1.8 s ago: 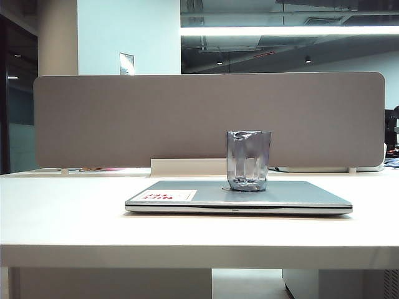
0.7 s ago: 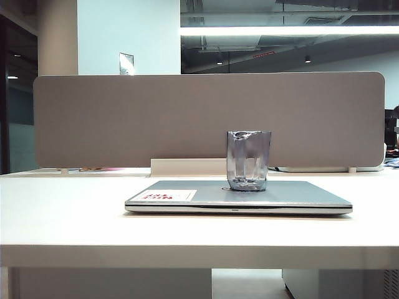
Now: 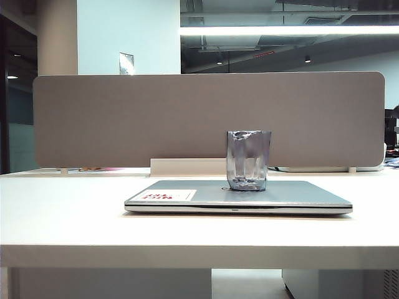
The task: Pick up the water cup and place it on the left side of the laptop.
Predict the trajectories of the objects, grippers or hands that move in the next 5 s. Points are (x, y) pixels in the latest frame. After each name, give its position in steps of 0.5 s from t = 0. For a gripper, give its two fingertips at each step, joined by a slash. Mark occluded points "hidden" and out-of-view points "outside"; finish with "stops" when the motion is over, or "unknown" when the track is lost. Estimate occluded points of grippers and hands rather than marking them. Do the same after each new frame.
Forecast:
clear cup with handle: (248, 160) (248, 160) (248, 160) (248, 160) (248, 160) (248, 160) (247, 160) (244, 160) (241, 160) stops
robot's left gripper: outside outside (9, 38)/(9, 38) (81, 81)/(81, 81) (78, 86)/(78, 86) (77, 88)/(78, 88) (75, 90)/(75, 90) stops
robot's right gripper: outside outside (360, 71)/(361, 71) (282, 115)/(286, 117) (234, 147)/(244, 150) (239, 147)/(249, 149) (230, 150)/(237, 152) (217, 145)/(220, 146) (211, 159)/(223, 162) (213, 163)/(225, 165) (230, 143)/(231, 143)

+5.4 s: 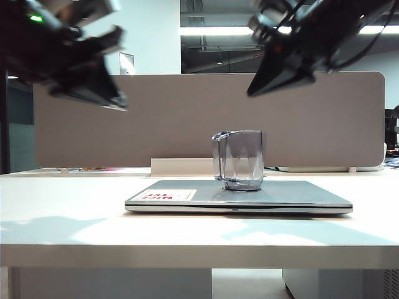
clear cup with handle: (240, 160) (240, 160) (240, 160) (239, 160) (235, 160) (234, 160) (233, 159) (233, 160) (236, 159) (236, 155) (226, 137)
robot's left gripper: (126, 104)/(126, 104) (212, 127)/(213, 127) (219, 152)/(230, 150) (223, 162)/(236, 159) (206, 160)/(219, 158) (196, 159)/(209, 158) (194, 153)/(206, 151) (197, 149)/(208, 146) (206, 154)/(211, 153) (208, 152)/(211, 152) (198, 130)/(199, 130)
robot's right gripper: (250, 93)/(250, 93) (284, 55)/(285, 55) (291, 49)/(292, 49) (290, 48)/(291, 48) stops

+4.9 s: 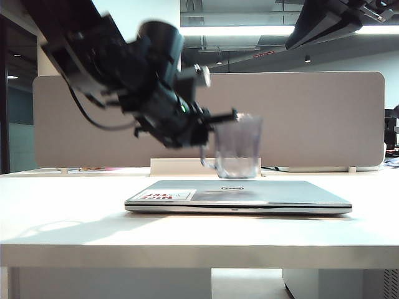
clear cup with handle: (234, 146) (189, 125) (149, 136) (123, 148) (107, 160) (107, 170) (108, 174) stops
robot's left gripper: (205, 142)/(207, 142) (154, 117)/(155, 117) (114, 137)/(115, 137) (100, 141)/(101, 141) (78, 157)/(79, 157) (79, 166)/(81, 166) (81, 171)/(82, 171) (73, 183)/(80, 183) (58, 182)/(74, 183) (47, 148)/(55, 147) (43, 123)/(43, 123)
robot's right gripper: (288, 46)/(289, 46) (288, 46)/(289, 46) (288, 46)/(289, 46) (288, 46)/(289, 46) (288, 46)/(289, 46) (288, 46)/(289, 46) (288, 46)/(289, 46) (288, 46)/(289, 46) (288, 46)/(289, 46) (303, 25)/(304, 26) (358, 11)/(360, 12)

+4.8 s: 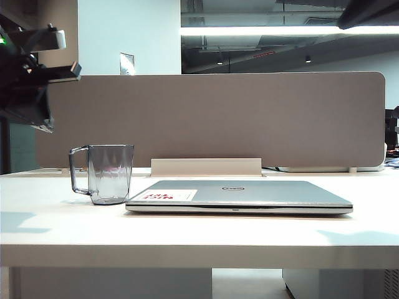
robot's left gripper: (50, 127)/(50, 127) (21, 110)/(22, 110) outside outside outside outside outside outside outside outside outside
robot's right gripper: (342, 22)/(343, 22) (380, 35)/(382, 36) outside outside outside outside outside outside outside stops

